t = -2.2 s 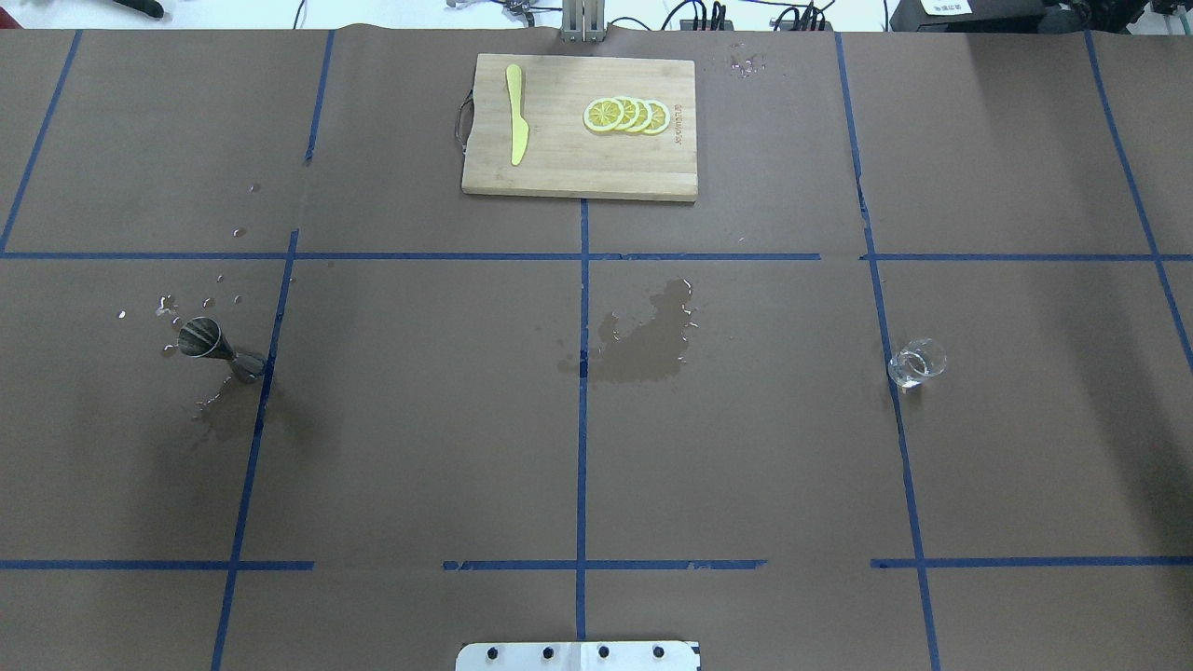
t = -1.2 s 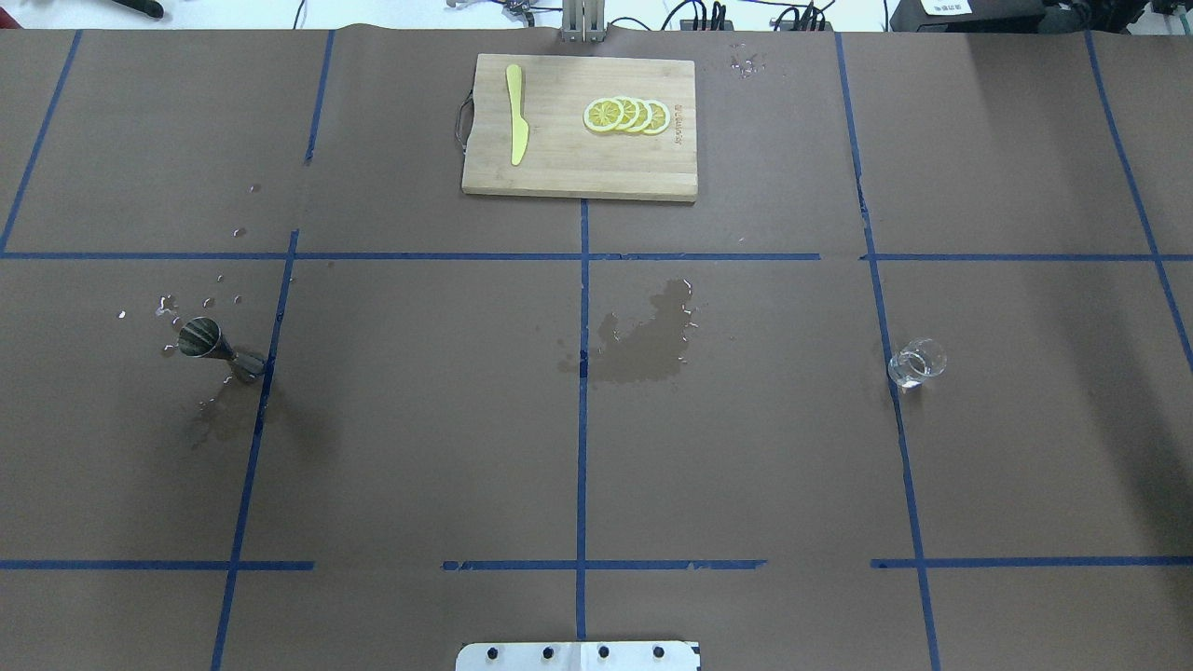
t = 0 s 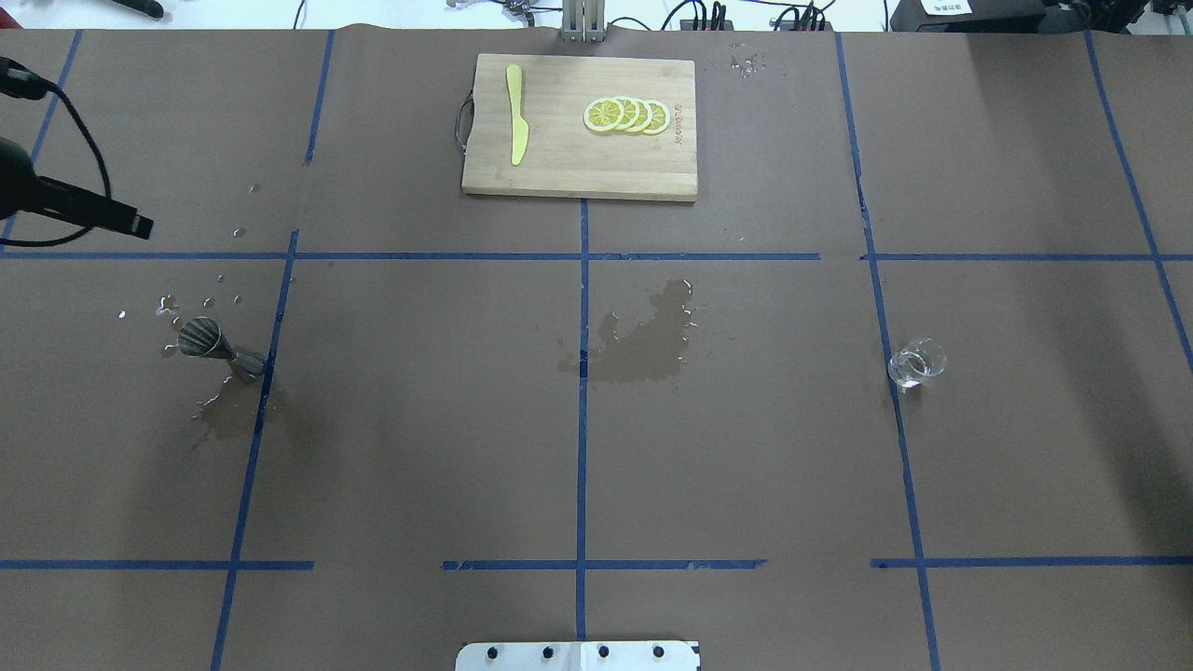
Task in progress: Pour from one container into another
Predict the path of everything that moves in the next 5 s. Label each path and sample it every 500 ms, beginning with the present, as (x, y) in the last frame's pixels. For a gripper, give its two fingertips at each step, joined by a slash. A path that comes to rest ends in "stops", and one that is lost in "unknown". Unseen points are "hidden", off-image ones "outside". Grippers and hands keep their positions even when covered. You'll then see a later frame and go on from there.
robot's left gripper: (71, 215)/(138, 233) (191, 255)/(262, 271) (185, 290)/(266, 296) (148, 343)/(232, 341) (142, 381)/(221, 379) (166, 395)/(241, 397) (199, 396)/(271, 400) (179, 369)/(250, 370) (180, 360)/(249, 361) (192, 355)/(250, 355) (212, 352)/(244, 352)

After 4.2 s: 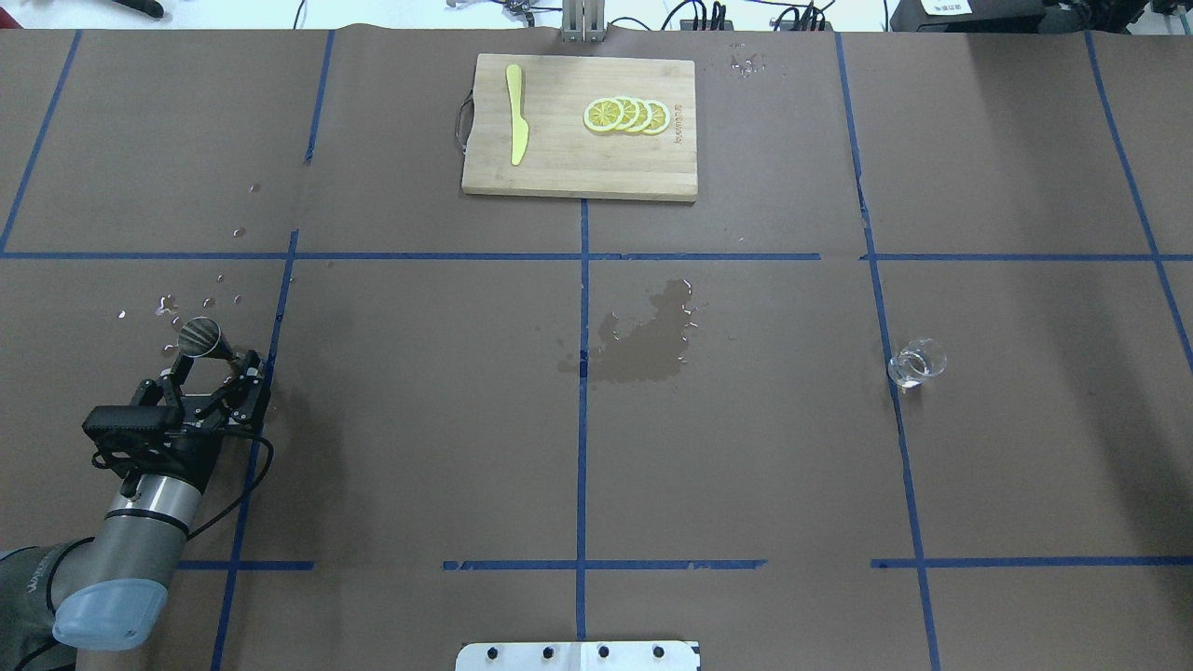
steel double-cone jigger: (220, 349) (219, 347) (218, 345) (230, 338) (254, 330) (303, 322) (313, 316) (313, 311) stops
robot's left gripper: (186, 358)/(252, 358) (198, 353)/(248, 353) (222, 347)/(238, 348) (220, 339)/(237, 340) (260, 331)/(277, 333) (312, 326)/(328, 329) (318, 316)/(335, 319) stops
robot's right gripper: outside outside outside outside (1179, 234)/outside (1002, 250)/(1062, 240) (889, 303)/(951, 293) (878, 356)/(949, 347) (905, 373)/(975, 370) (898, 382)/(967, 379) (869, 388)/(936, 383)

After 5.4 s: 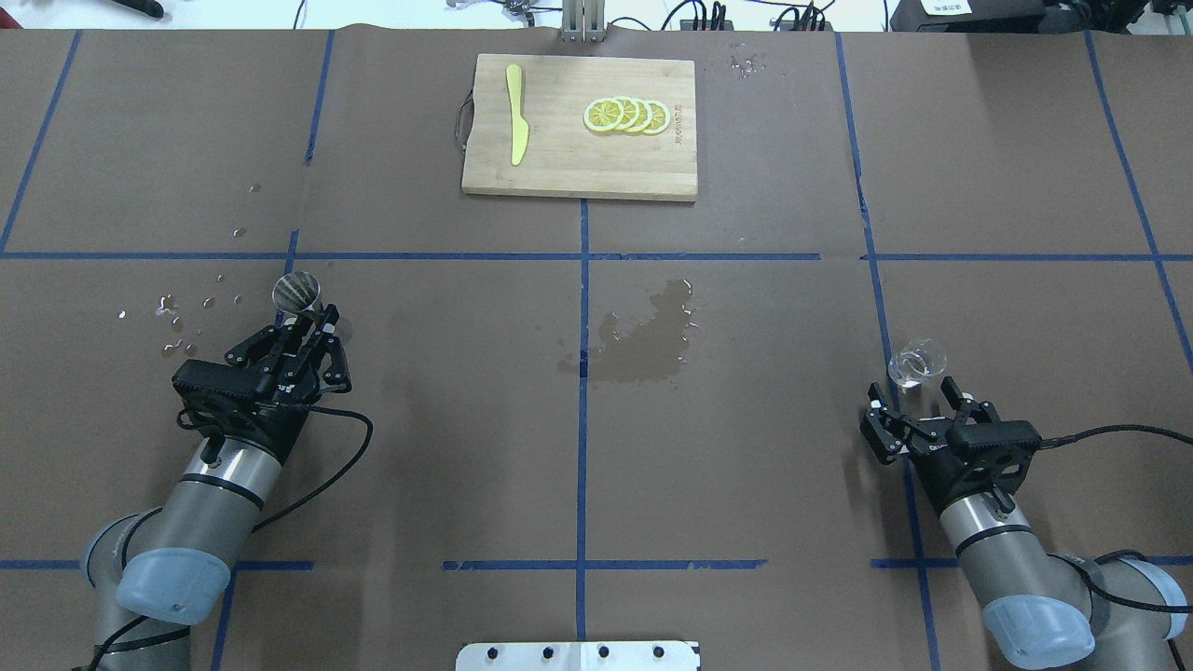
steel double-cone jigger: (311, 306) (309, 306) (309, 306) (309, 306) (309, 305) (312, 303) (357, 289) (403, 275) (447, 263) (484, 262) (521, 261)
small clear glass cup: (917, 363) (917, 363) (917, 363) (917, 363) (918, 362) (918, 356) (849, 309) (781, 262) (718, 222) (692, 223) (667, 222)
robot's left gripper: (315, 308)/(332, 311) (314, 308)/(331, 311) (314, 308)/(330, 311) (314, 308)/(331, 311) (314, 307)/(331, 310) (315, 306)/(332, 309) (330, 306)/(346, 309) (394, 285)/(411, 289) (452, 267)/(469, 272) (495, 263)/(511, 270) (519, 270)/(534, 276)
robot's right gripper: (872, 387)/(940, 381) (875, 373)/(943, 370) (876, 367)/(943, 364) (878, 364)/(940, 361) (881, 362)/(936, 359) (891, 351)/(927, 349) (856, 289)/(894, 285) (759, 245)/(799, 238) (689, 225)/(731, 215) (658, 236)/(700, 224) (640, 231)/(683, 218)

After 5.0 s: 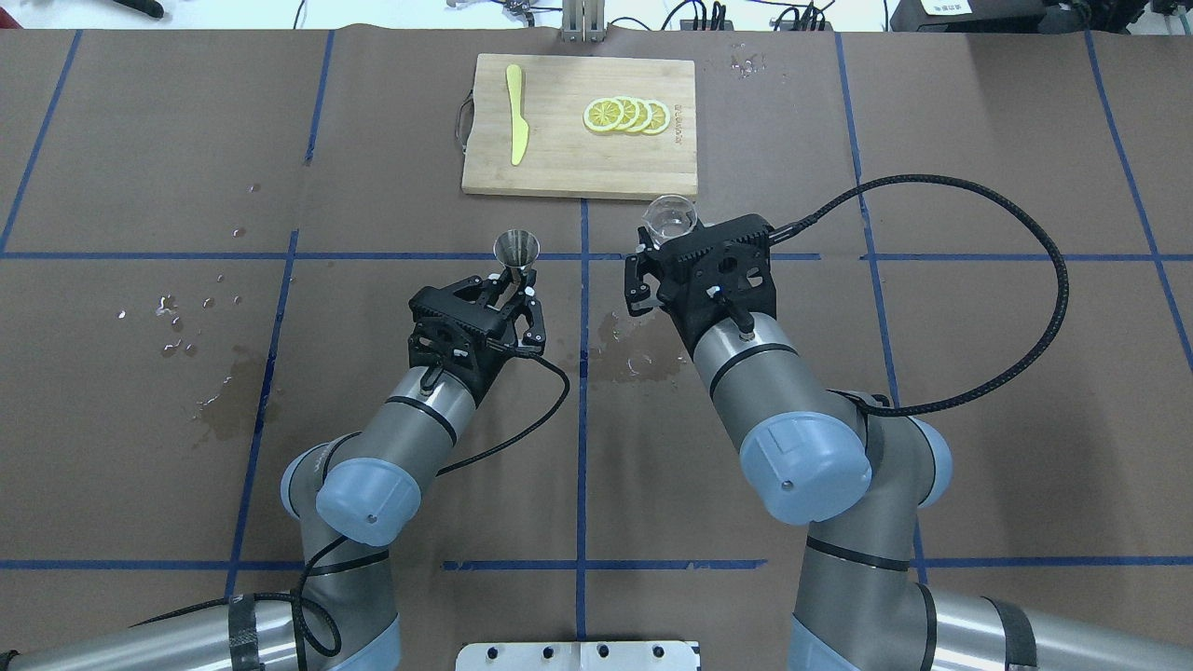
steel double-cone jigger: (518, 261) (544, 259) (558, 267) (575, 268) (583, 267) (576, 260) (570, 252) hidden hidden hidden hidden
small clear glass cup: (669, 224) (644, 209) (635, 201) (625, 201) (623, 202) (624, 205) (623, 206) (619, 207) (614, 205) (606, 204) (603, 203)
robot's left gripper: (517, 270)/(533, 276) (545, 270)/(560, 277) (554, 281)/(569, 288) (572, 282)/(587, 289) (587, 278)/(602, 285) (576, 265)/(591, 272) (569, 259)/(585, 265) (569, 262)/(585, 268) stops
robot's right gripper: (643, 232)/(686, 219) (617, 222)/(661, 205) (615, 217)/(659, 198) (608, 218)/(651, 195) (610, 221)/(650, 195) (613, 224)/(652, 196) (613, 228)/(651, 199) (606, 227)/(642, 197) (601, 228)/(635, 195) stops

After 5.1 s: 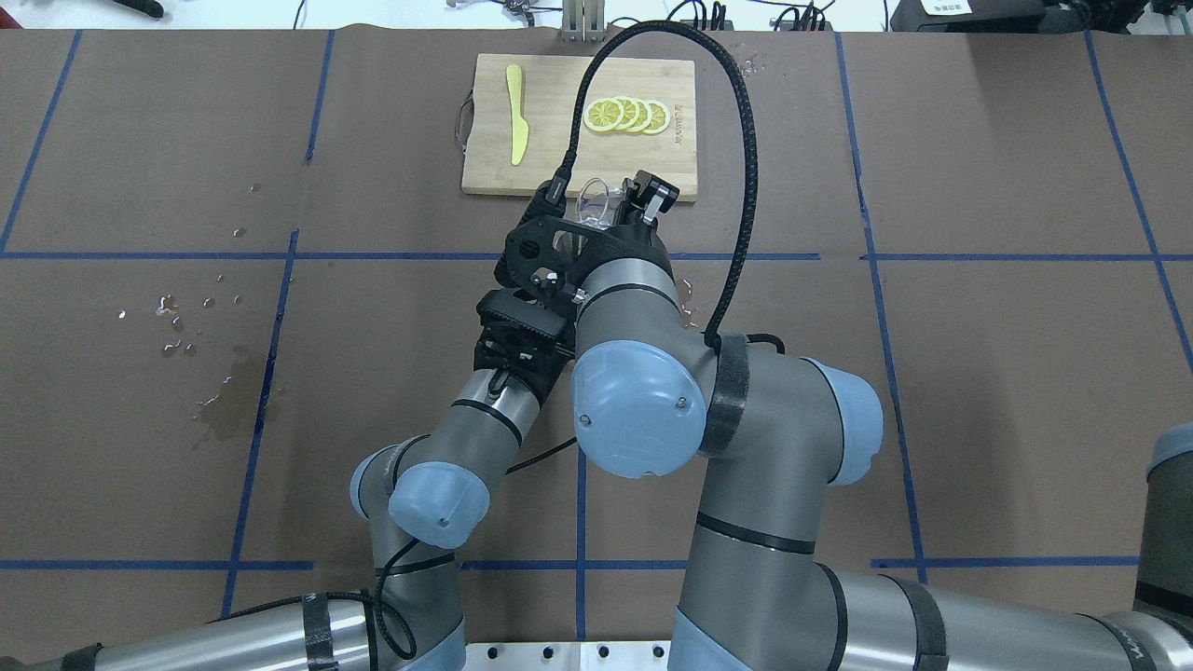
steel double-cone jigger: hidden hidden hidden hidden hidden hidden (557, 268) (478, 277) (343, 292) (249, 308) (223, 335)
small clear glass cup: (602, 203) (602, 202) (604, 199) (605, 197) (601, 195) (598, 193) (627, 190) (704, 205) (788, 232) (808, 241) (810, 241)
robot's left gripper: (575, 268)/(591, 275) (577, 268)/(592, 275) (577, 268)/(593, 275) (577, 268)/(593, 274) (577, 267)/(593, 274) (577, 267)/(593, 274) (565, 272)/(581, 279) (511, 282)/(527, 289) (357, 290)/(373, 296) (244, 307)/(260, 311) (219, 327)/(235, 330)
robot's right gripper: (605, 226)/(628, 188) (609, 225)/(627, 185) (617, 215)/(630, 173) (624, 212)/(632, 169) (628, 206)/(632, 161) (608, 209)/(621, 166) (615, 204)/(650, 171) (687, 212)/(733, 195) (765, 242)/(809, 230) (780, 249)/(824, 238) (779, 248)/(823, 237)

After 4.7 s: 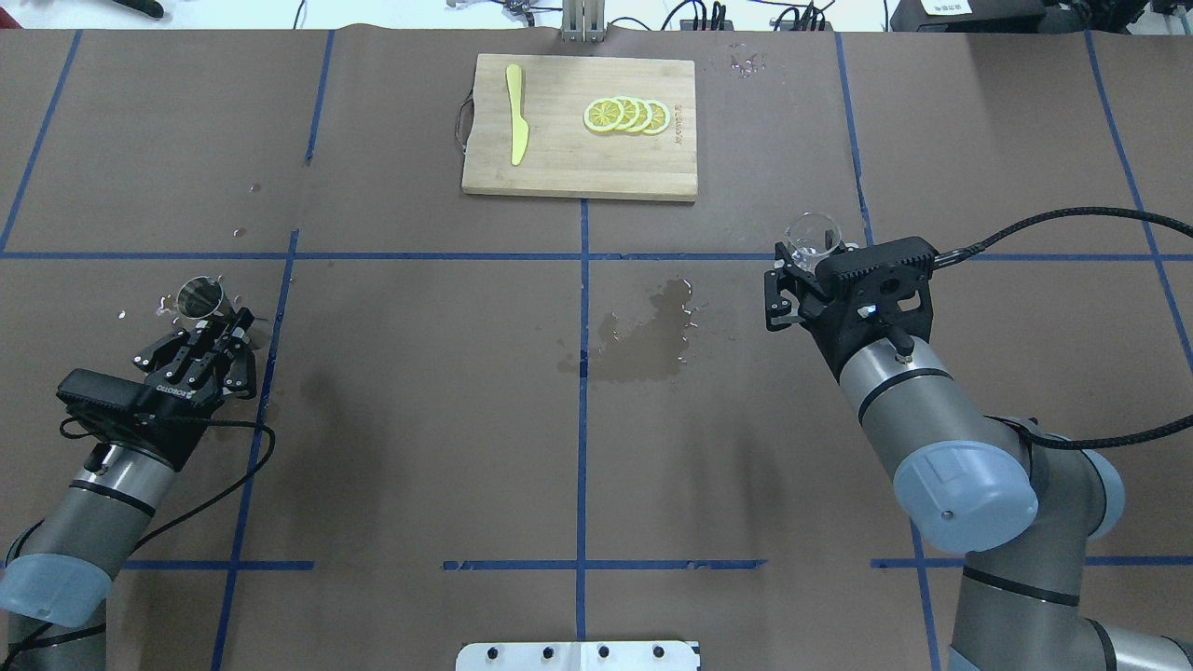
steel double-cone jigger: (222, 313) (223, 345) (213, 368) (205, 375) stops
small clear glass cup: (811, 242) (810, 241) (809, 239) (805, 237) (805, 237) (805, 237) (805, 237) (806, 239) (819, 243) (847, 274) (876, 324)
robot's left gripper: (230, 310)/(246, 314) (224, 339)/(240, 342) (224, 366)/(239, 370) (213, 372)/(228, 375) (213, 374)/(232, 379) (188, 382)/(253, 399) (154, 407)/(215, 436) (103, 466)/(152, 512) (22, 416)/(71, 464) outside/(53, 387) outside/(47, 331)
robot's right gripper: (780, 249)/(823, 238) (779, 248)/(823, 237) (778, 246)/(822, 235) (774, 244)/(819, 233) (773, 243)/(817, 233) (772, 243)/(817, 233) (773, 244)/(817, 233) (773, 245)/(817, 234) (785, 247)/(828, 239) (835, 262)/(877, 256) (873, 314)/(912, 308)

